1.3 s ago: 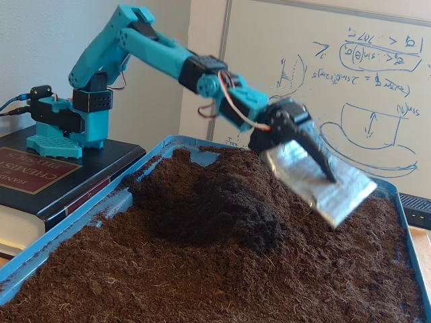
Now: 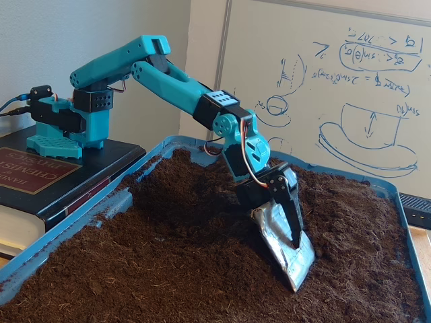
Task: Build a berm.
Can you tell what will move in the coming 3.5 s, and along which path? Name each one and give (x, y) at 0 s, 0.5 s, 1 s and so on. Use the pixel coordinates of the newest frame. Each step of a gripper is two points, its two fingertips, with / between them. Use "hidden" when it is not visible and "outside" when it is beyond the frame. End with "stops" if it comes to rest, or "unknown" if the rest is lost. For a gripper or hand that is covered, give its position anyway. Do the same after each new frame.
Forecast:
silver metal scoop: (285, 244) (272, 234) (260, 224) (247, 214) (286, 177) (282, 188) (278, 199) (275, 205)
brown soil mound: (232, 206) (230, 209) (228, 211) (226, 214) stops
black robot gripper: (297, 248)/(290, 248) (284, 239)/(276, 239) (270, 229)/(263, 229) (257, 219)/(250, 219) (298, 182)/(291, 184) (293, 192)/(286, 194) (288, 202)/(281, 204) (285, 208)/(278, 209)

